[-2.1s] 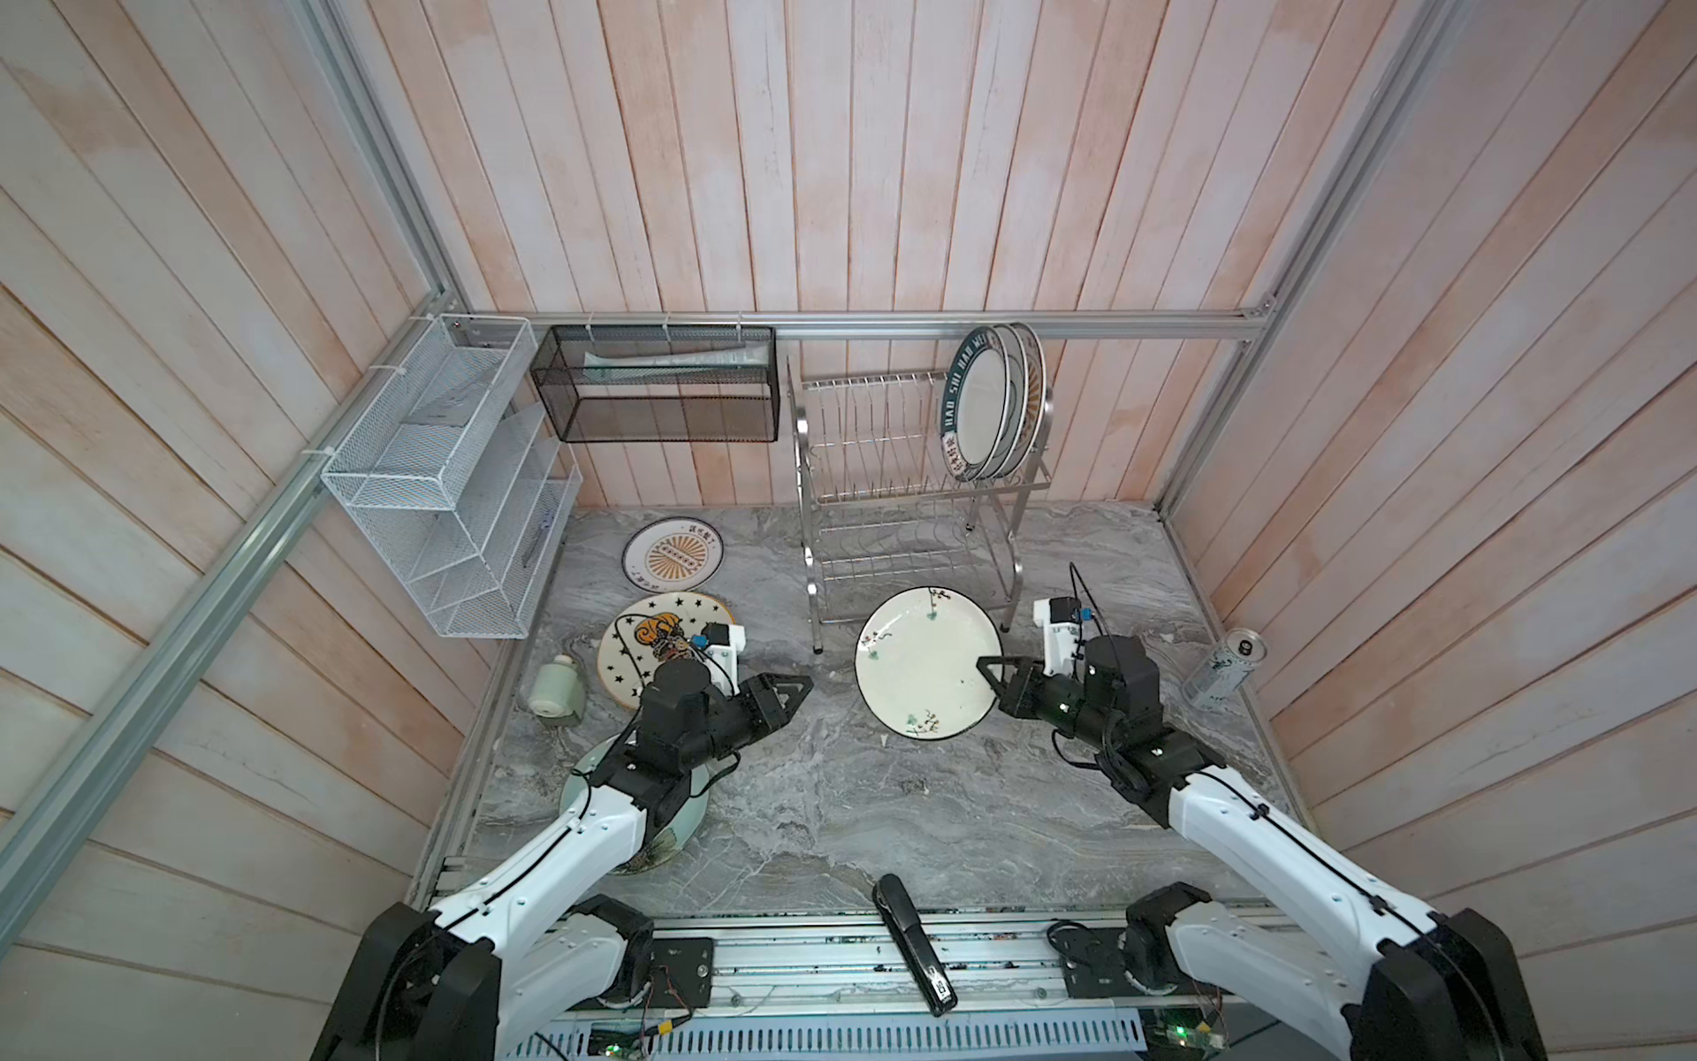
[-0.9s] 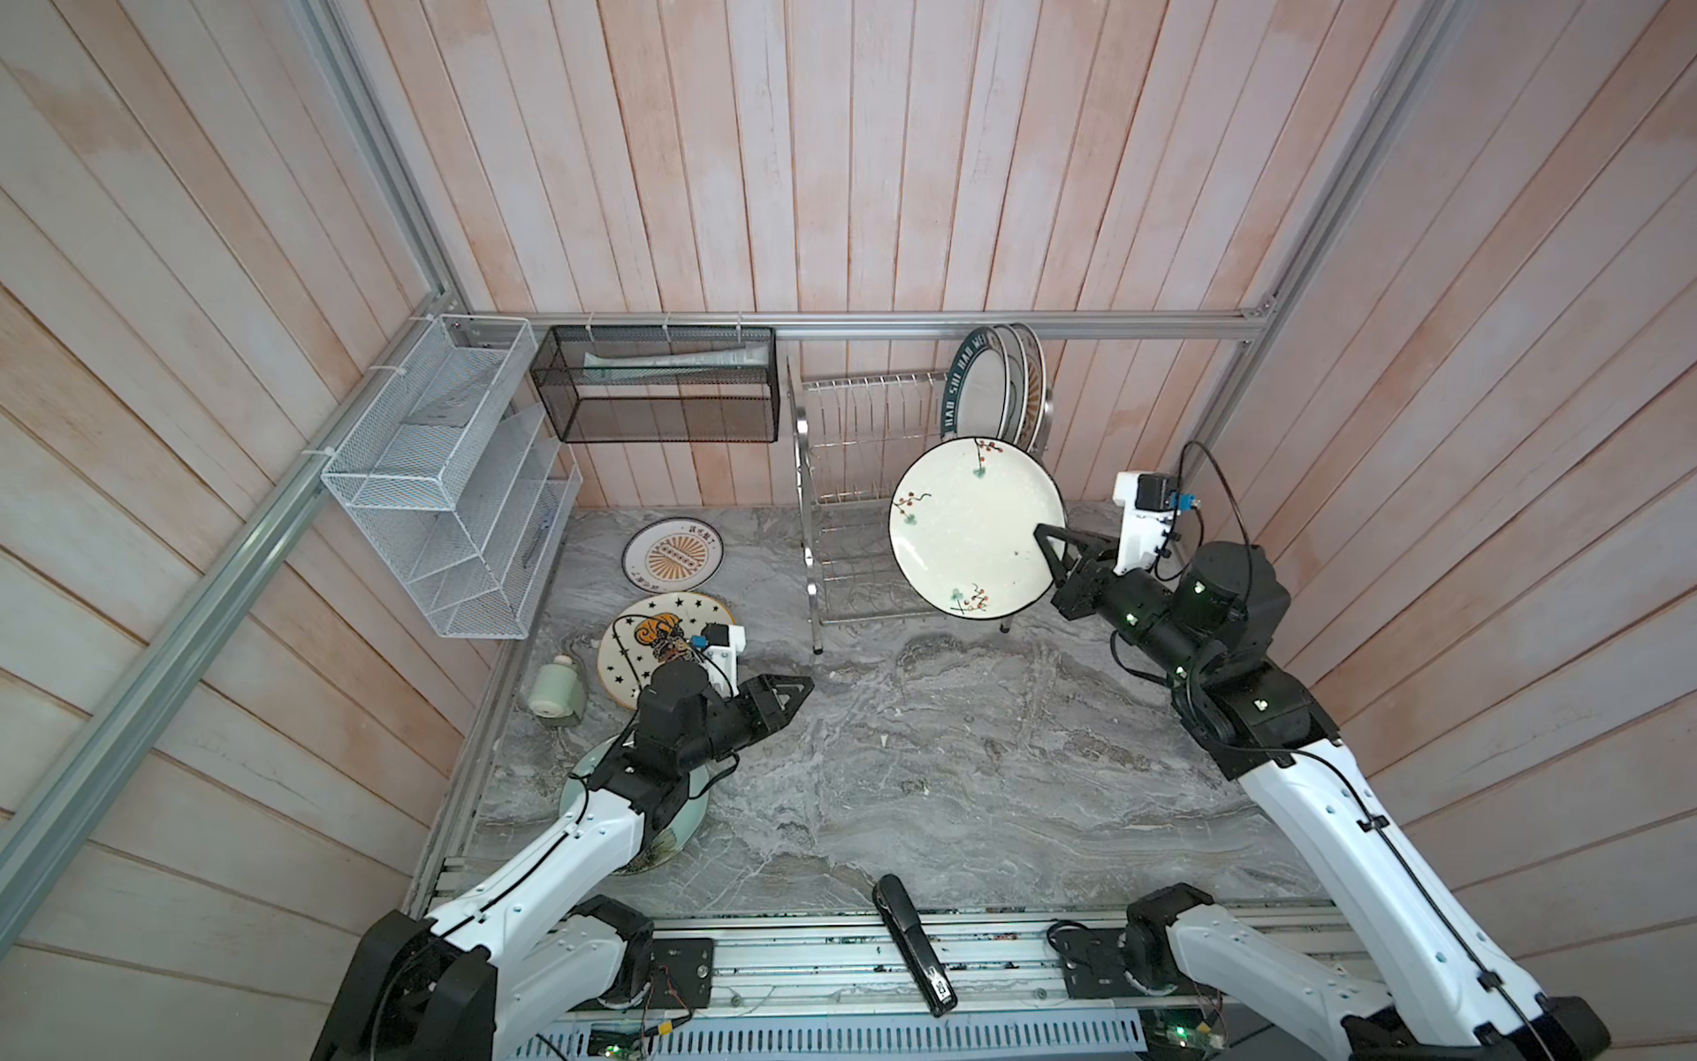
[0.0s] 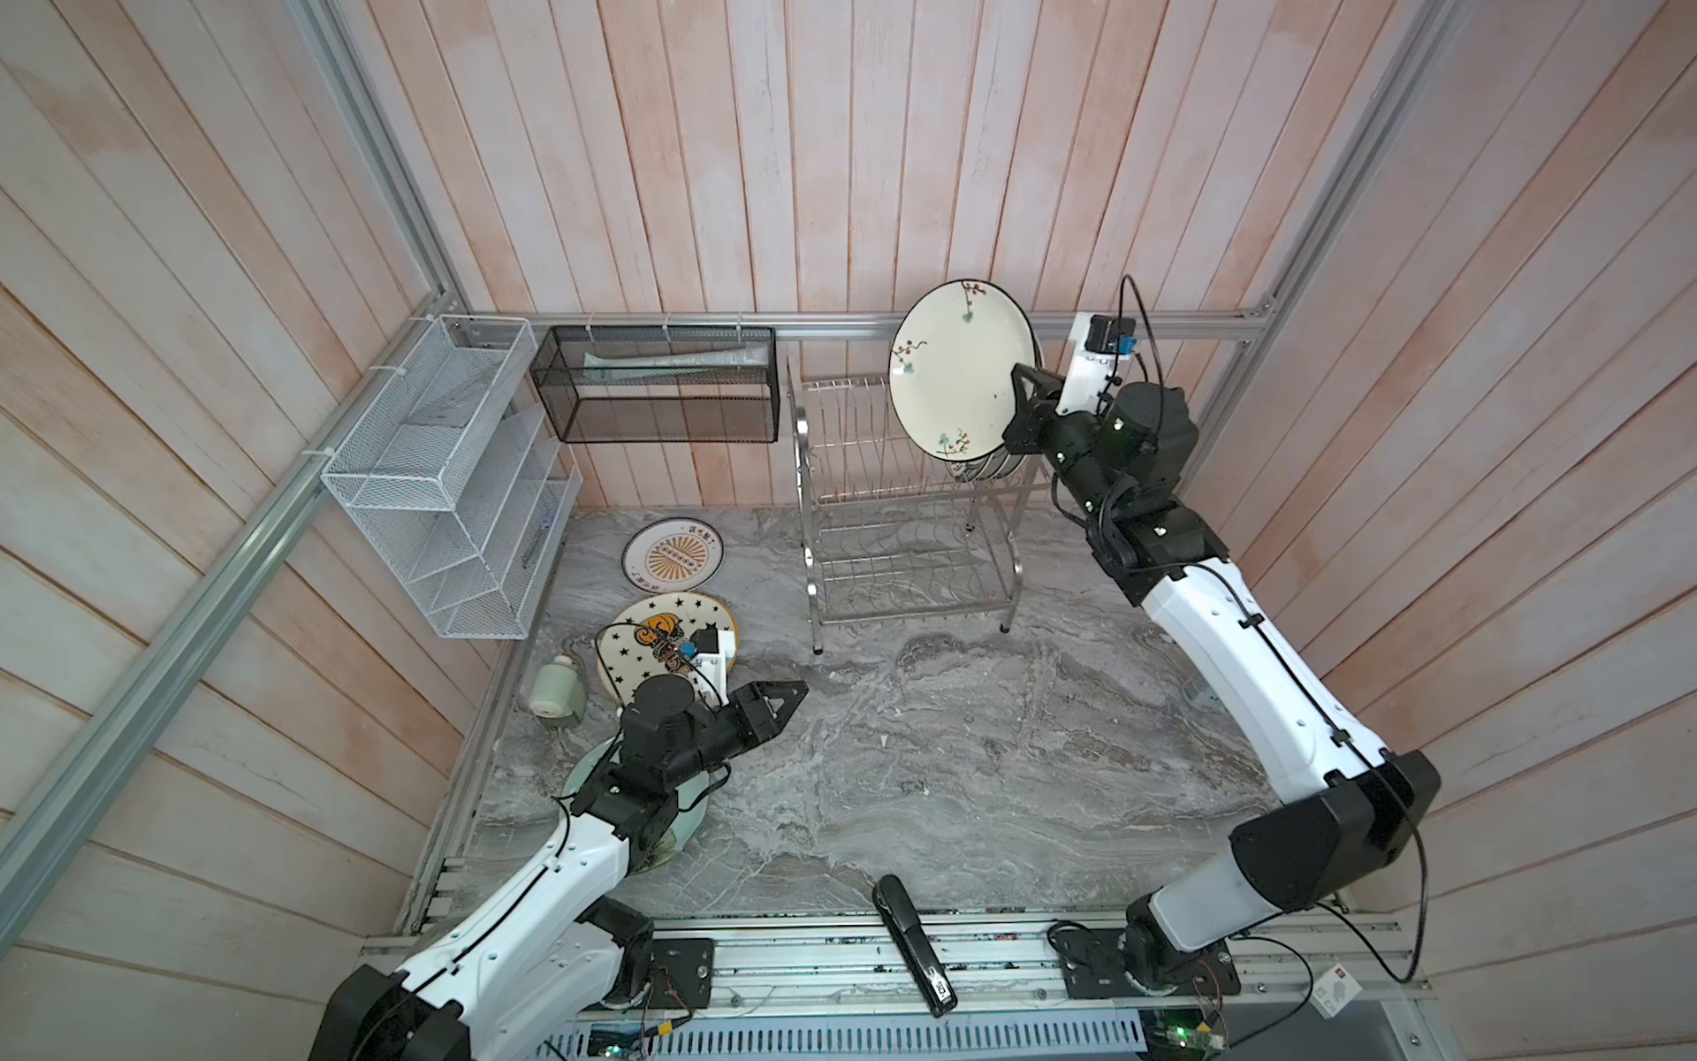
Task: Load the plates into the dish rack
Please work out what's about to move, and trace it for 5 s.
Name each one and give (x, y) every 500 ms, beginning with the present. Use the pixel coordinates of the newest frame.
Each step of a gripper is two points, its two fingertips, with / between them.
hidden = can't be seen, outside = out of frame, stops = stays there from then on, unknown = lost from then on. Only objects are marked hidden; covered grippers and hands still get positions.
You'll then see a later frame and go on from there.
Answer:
cream plate with floral sprigs: (965, 371) (928, 334) (941, 352) (946, 389) (952, 393) (952, 393) (949, 395) stops
robot's right gripper: (1015, 370)/(1018, 370) (968, 326)/(972, 325) (971, 337)/(975, 337) (967, 372)/(971, 371) (981, 373)/(985, 372) (981, 371)/(985, 371) (975, 371)/(979, 370) (969, 371)/(973, 371) (966, 369)/(970, 368) (970, 350)/(983, 347) (965, 344)/(989, 340)

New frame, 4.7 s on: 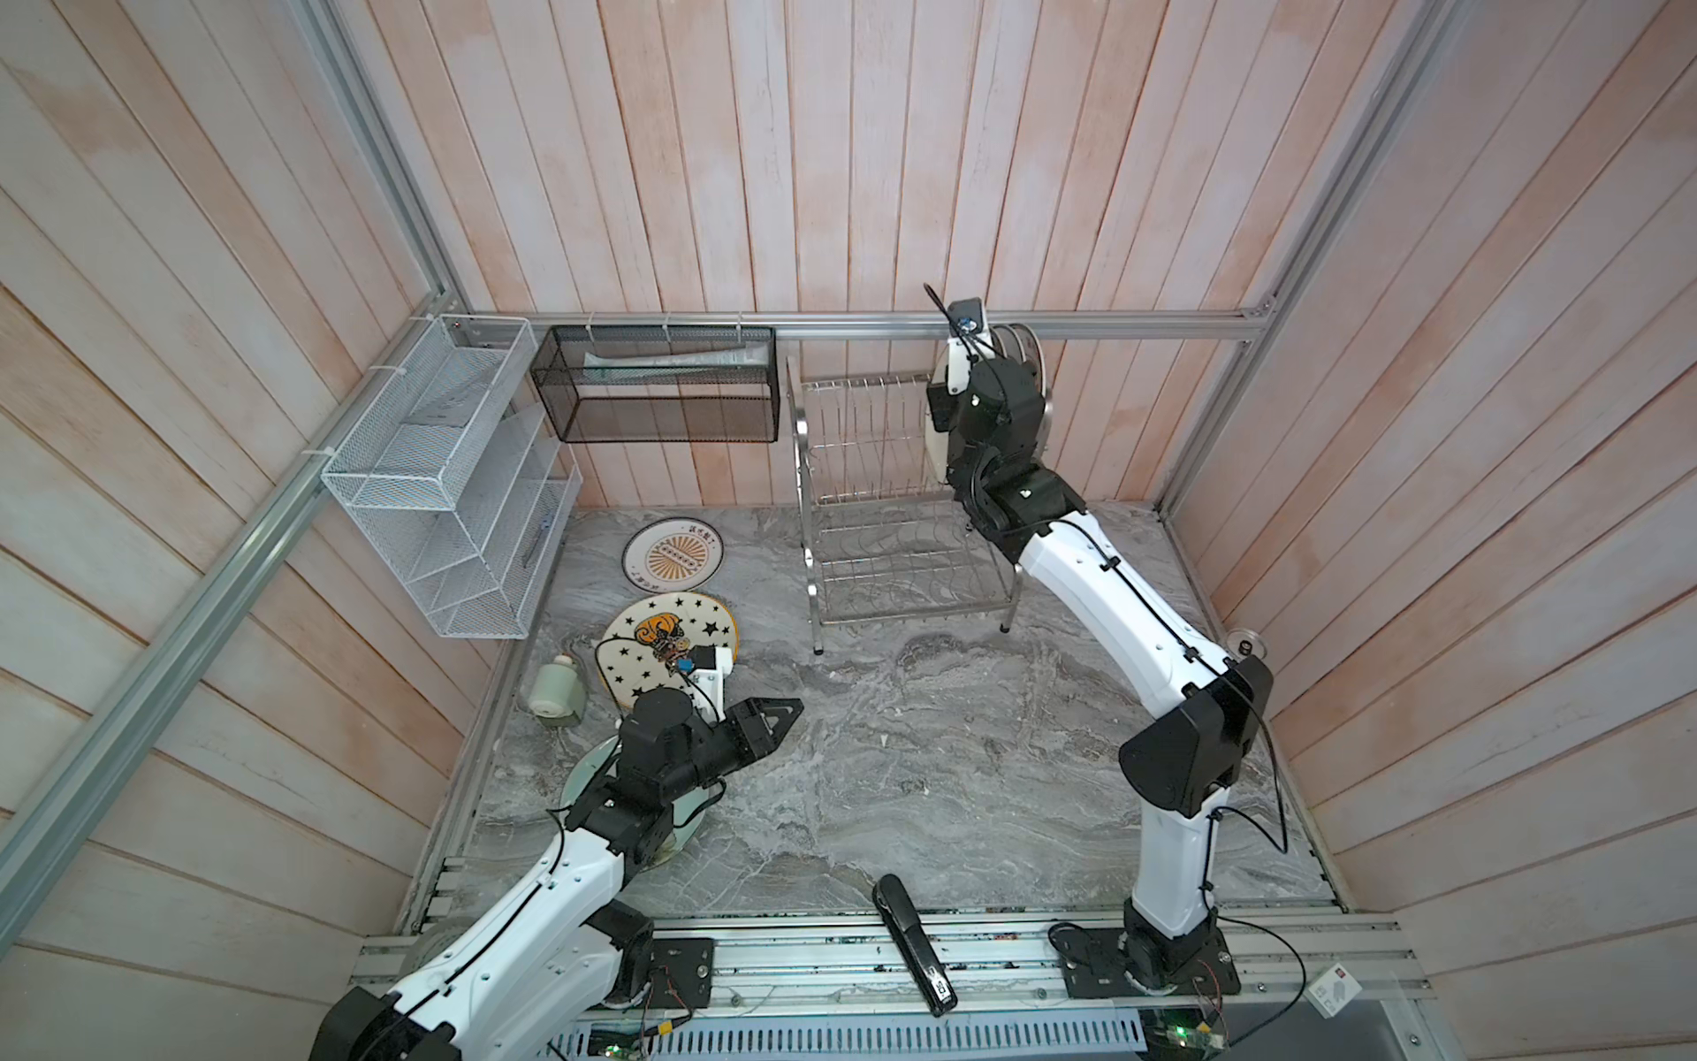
robot's left gripper: (789, 712)/(801, 705) (785, 709)/(798, 702) (770, 678)/(787, 671) (756, 663)/(776, 655) (743, 674)/(764, 664) (699, 673)/(719, 657) (655, 702)/(671, 680) (617, 716)/(631, 693) (627, 734)/(640, 713) (630, 740)/(644, 720) (632, 745)/(647, 725)
robot's right gripper: (969, 349)/(985, 346) (969, 337)/(999, 332) (1073, 382)/(1131, 377) (1055, 560)/(1099, 559) (1003, 667)/(1033, 669) (993, 674)/(1021, 675) (993, 674)/(1020, 676) (993, 674)/(1020, 675) (985, 679)/(1011, 679) (859, 697)/(879, 699) (747, 729)/(763, 735)

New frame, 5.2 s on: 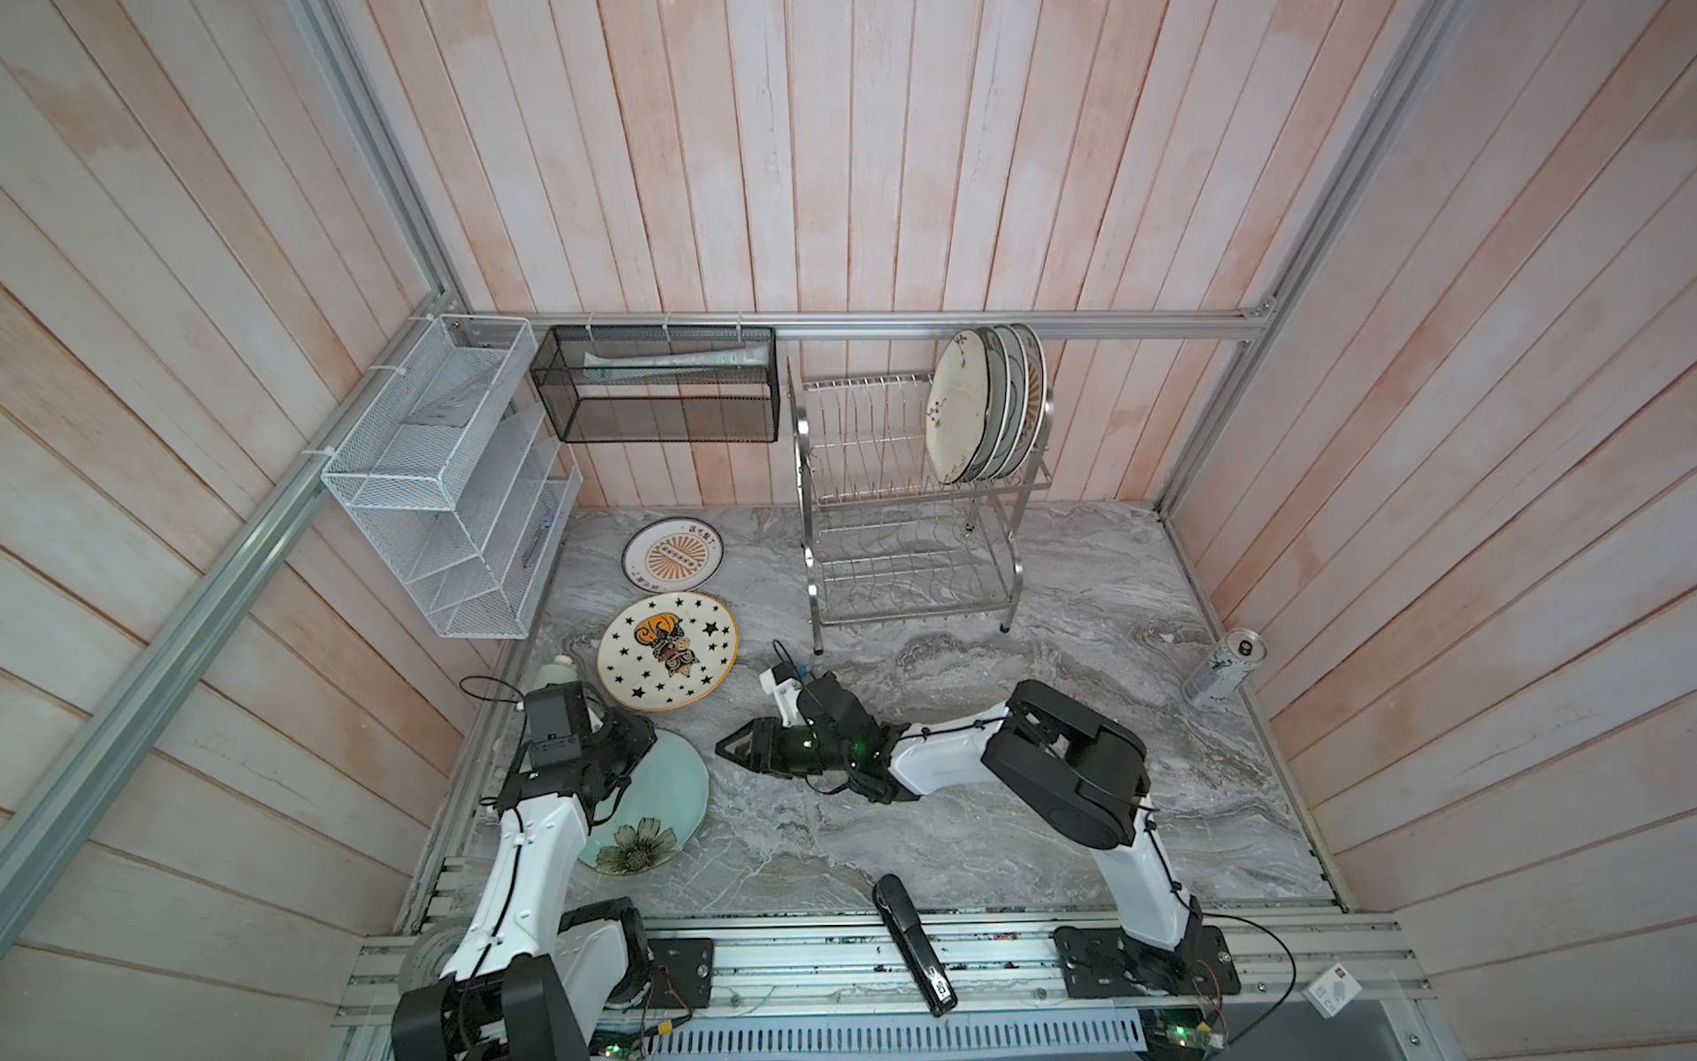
mint green plate with flower: (636, 798) (636, 798) (635, 798) (634, 798) (641, 800) (664, 796) (708, 773) (771, 756) (818, 741) (842, 727) (844, 717)
robot's left gripper: (636, 742)/(651, 723) (639, 739)/(654, 720) (638, 736)/(653, 717) (636, 736)/(650, 717) (636, 741)/(651, 722) (636, 741)/(650, 722) (639, 736)/(654, 717) (662, 735)/(678, 718) (719, 740)/(737, 728) (763, 722)/(781, 713) (777, 732)/(794, 723)
robot's right gripper: (718, 745)/(733, 750) (693, 767)/(707, 771) (690, 774)/(698, 777) (691, 775)/(692, 776) (697, 777)/(698, 778) (722, 775)/(724, 775) (766, 756)/(768, 757) (827, 743)/(828, 744) (877, 737)/(877, 738) (897, 715)/(898, 716) (900, 711)/(900, 712)

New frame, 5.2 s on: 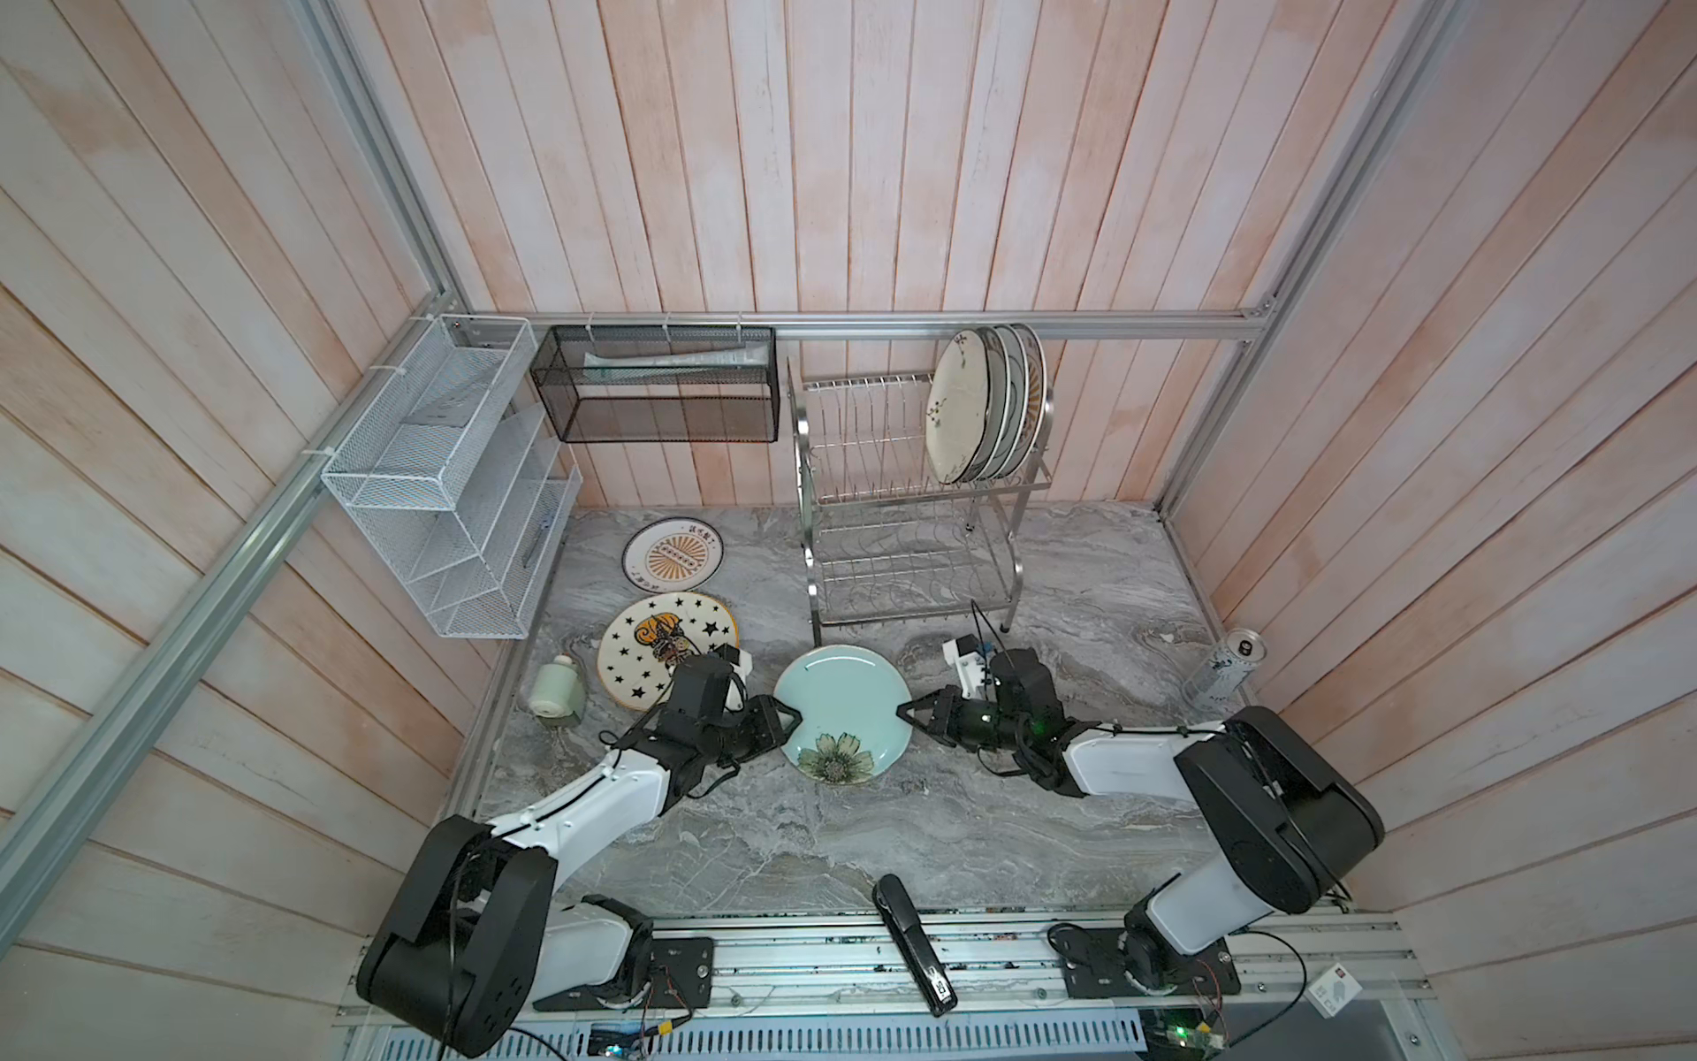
mint green plate with flower: (843, 714) (839, 701) (843, 692) (843, 692) (844, 688) (850, 677) (870, 651) (906, 586) (929, 498) (938, 409) (923, 362)
robot's left gripper: (784, 726)/(801, 717) (790, 709)/(801, 704) stops
robot's right gripper: (898, 707)/(899, 708) (895, 700)/(896, 700) (901, 693)/(901, 693) (887, 694)/(894, 699) (879, 689)/(882, 691) (881, 684)/(883, 685) (910, 649)/(914, 650) (951, 590)/(954, 590) (978, 494)/(981, 494) (977, 412)/(982, 413) (943, 368)/(951, 369)

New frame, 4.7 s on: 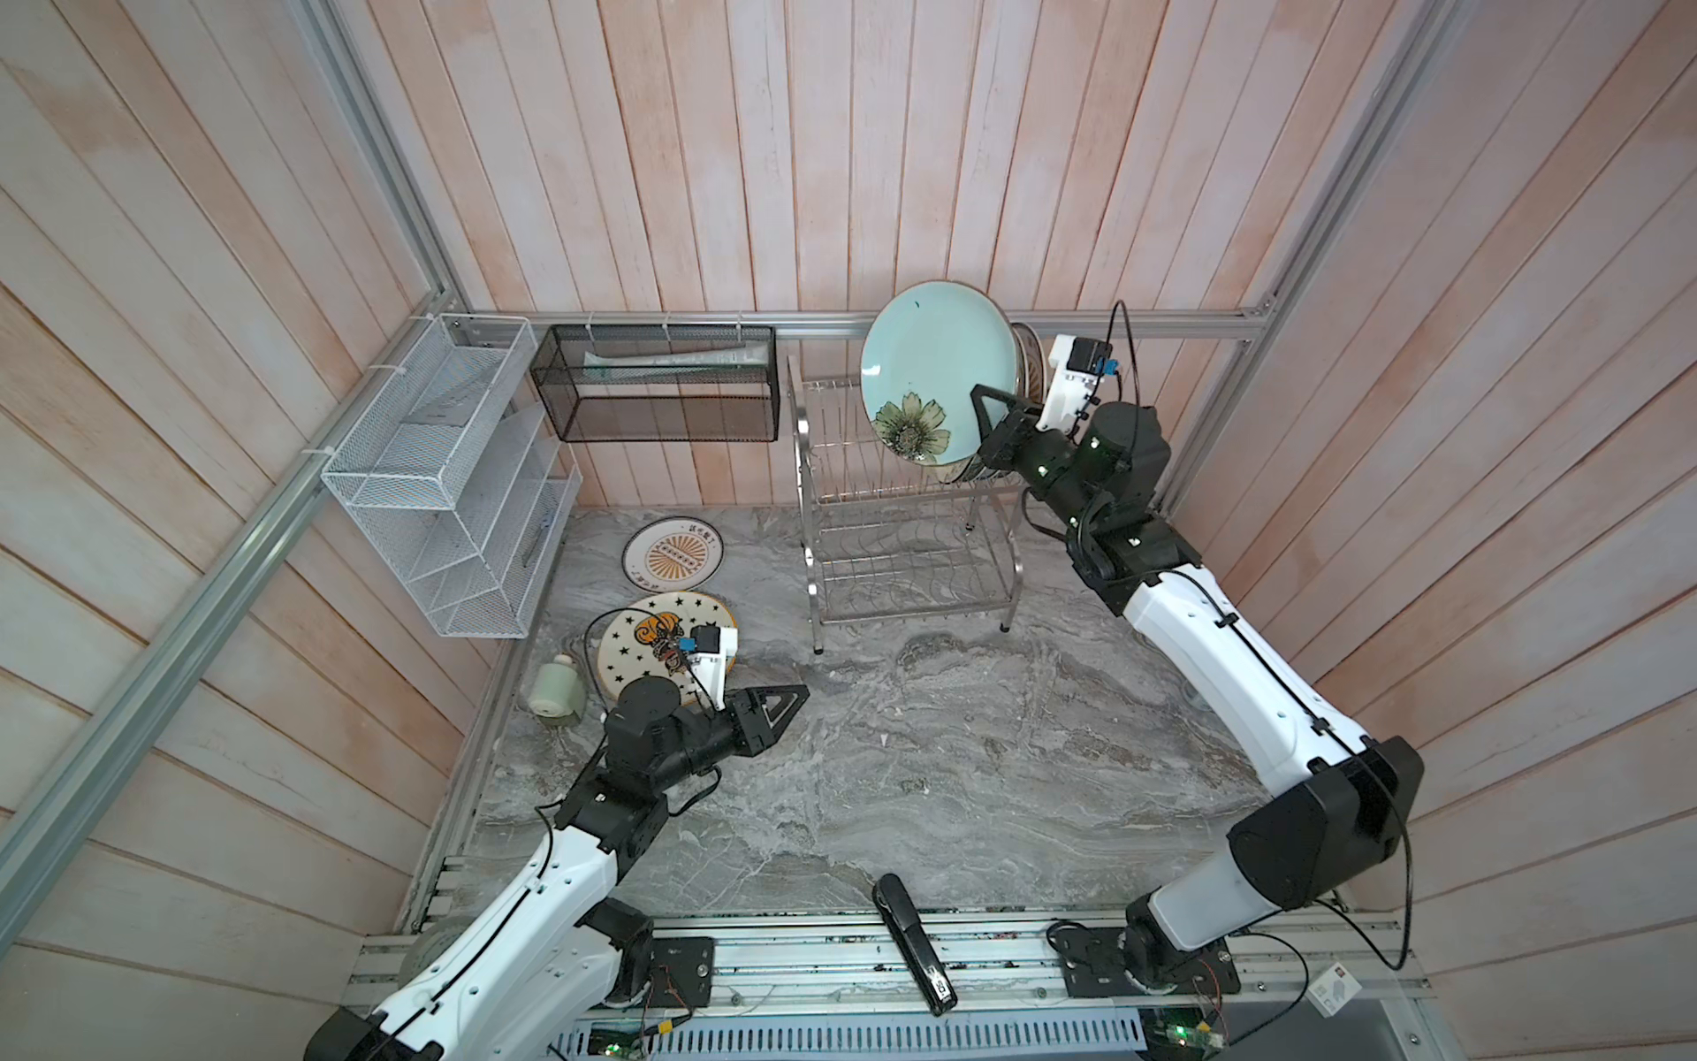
mint green plate with flower: (941, 374) (910, 354) (906, 352) (915, 358) (920, 381) (920, 400) stops
robot's right gripper: (974, 392)/(980, 393) (935, 364)/(943, 364) (927, 359)/(936, 359) (943, 361)/(952, 361) (937, 394)/(945, 393) stops

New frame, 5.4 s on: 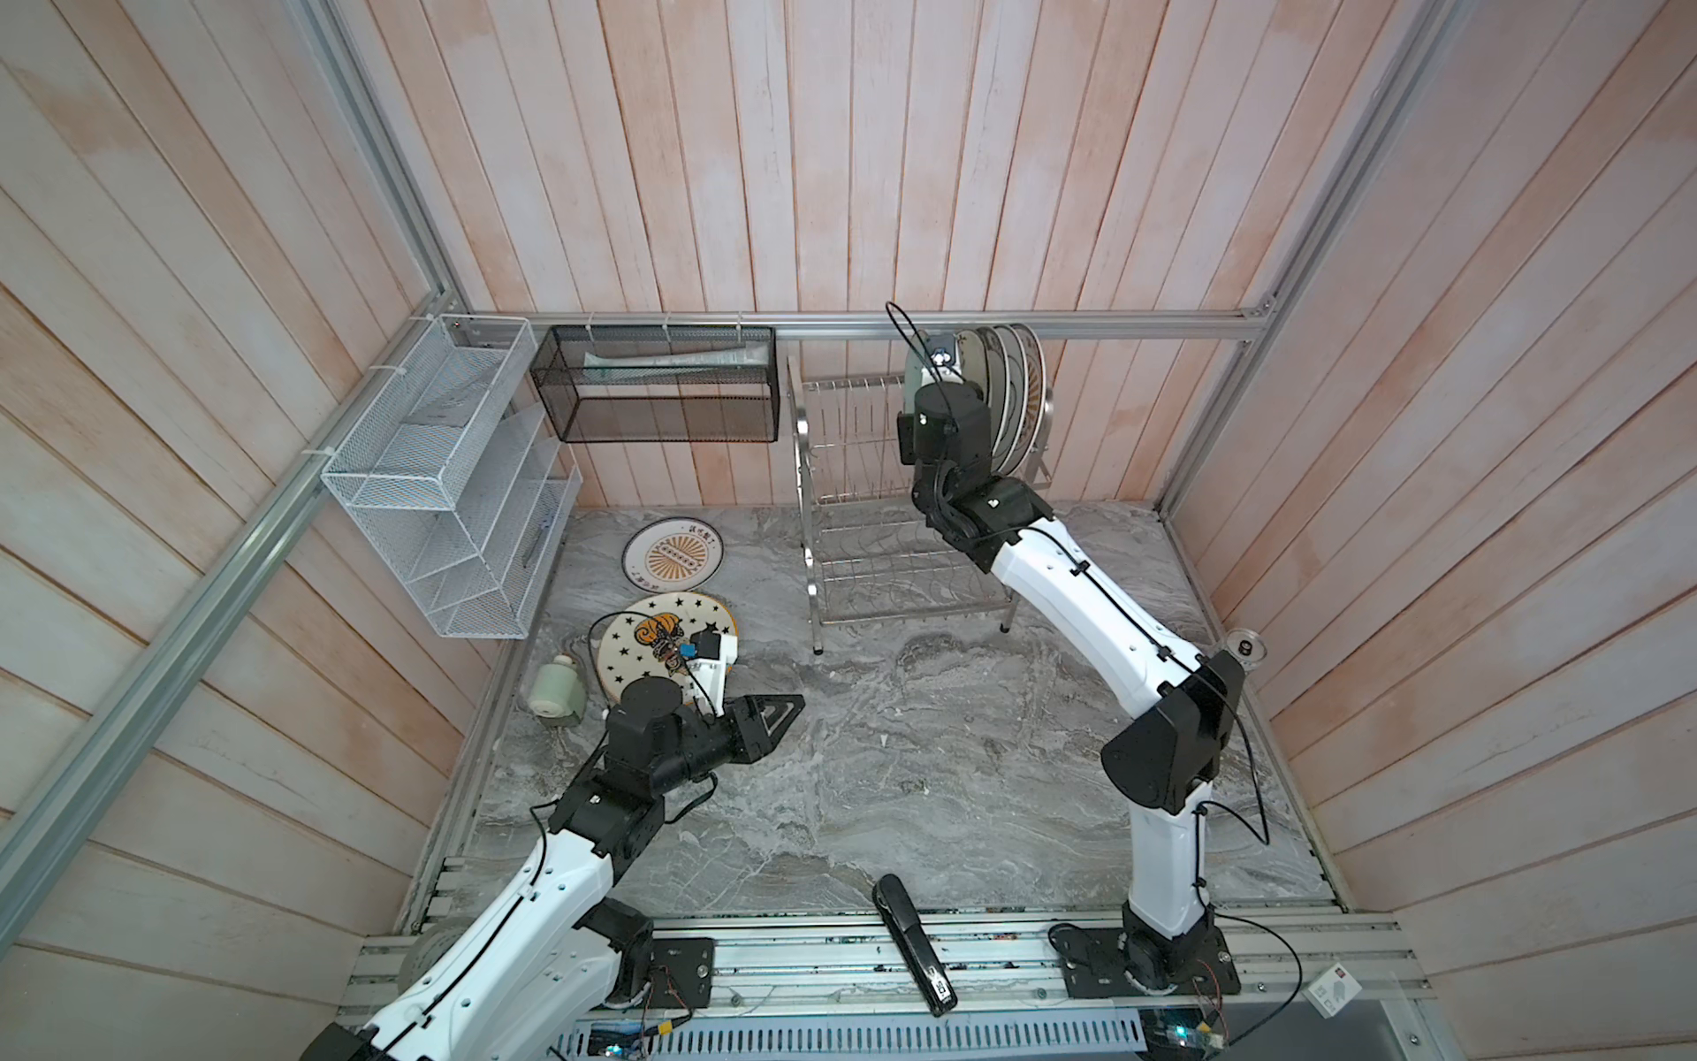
robot's left gripper: (787, 703)/(803, 702) (787, 703)/(802, 701) (787, 703)/(802, 701) (787, 703)/(802, 701) (787, 703)/(802, 701) (787, 702)/(802, 701) (783, 702)/(799, 700) (759, 701)/(779, 692) (716, 710)/(734, 694) (663, 729)/(678, 707) (658, 733)/(670, 710)
robot's right gripper: (941, 395)/(949, 394) (941, 395)/(949, 394) (935, 394)/(953, 393) (934, 390)/(958, 389) (936, 386)/(963, 385) (939, 375)/(971, 374) (955, 358)/(990, 357) (1022, 419)/(1060, 419) (1000, 584)/(1031, 584) (973, 654)/(999, 655) (961, 671)/(985, 672)

